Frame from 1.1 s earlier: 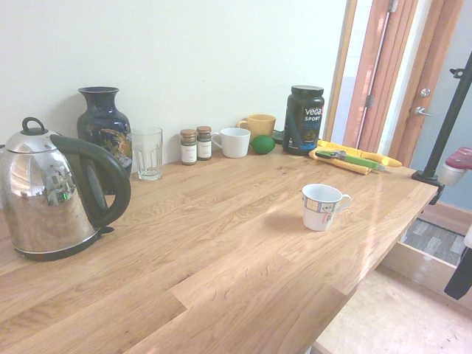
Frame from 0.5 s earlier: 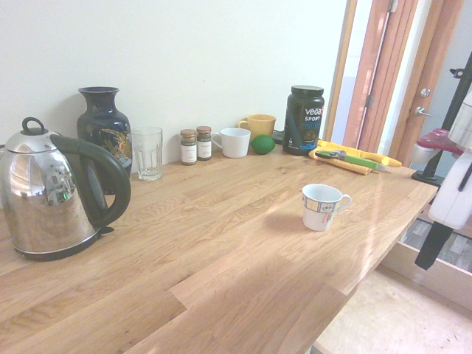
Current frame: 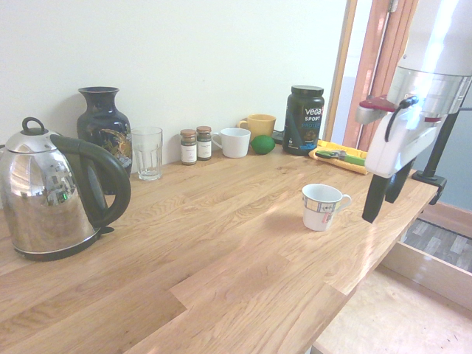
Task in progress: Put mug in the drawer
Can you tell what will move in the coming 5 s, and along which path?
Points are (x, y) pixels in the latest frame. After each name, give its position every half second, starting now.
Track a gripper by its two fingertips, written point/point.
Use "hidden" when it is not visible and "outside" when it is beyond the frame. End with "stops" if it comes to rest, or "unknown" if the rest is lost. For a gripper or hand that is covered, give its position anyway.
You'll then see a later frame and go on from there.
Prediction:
white patterned mug: (323, 207) (323, 207) (323, 207) (323, 207) (323, 207) (323, 207) (323, 208) (324, 208) (328, 208) (363, 206) (399, 204)
robot gripper: (367, 221)/(389, 201) (313, 202)/(339, 187) (294, 200)/(320, 187) (291, 219)/(318, 203) (293, 232)/(322, 215) (296, 232)/(320, 218) (302, 231)/(316, 222) (307, 228)/(313, 223) (311, 225)/(317, 221) (350, 221)/(355, 217) (388, 217)/(392, 213)

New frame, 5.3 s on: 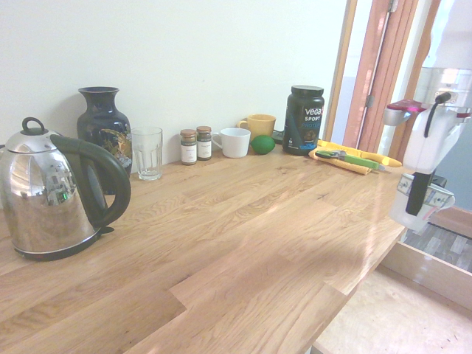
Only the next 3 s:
white patterned mug: (420, 203) (457, 254) (468, 292) (460, 328) (454, 338) stops
robot gripper: (411, 214)/(414, 210) (458, 268)/(460, 263) (471, 309)/(471, 304) (460, 342)/(462, 337) (454, 351)/(456, 346) (449, 353)/(457, 341) (443, 342)/(461, 313)

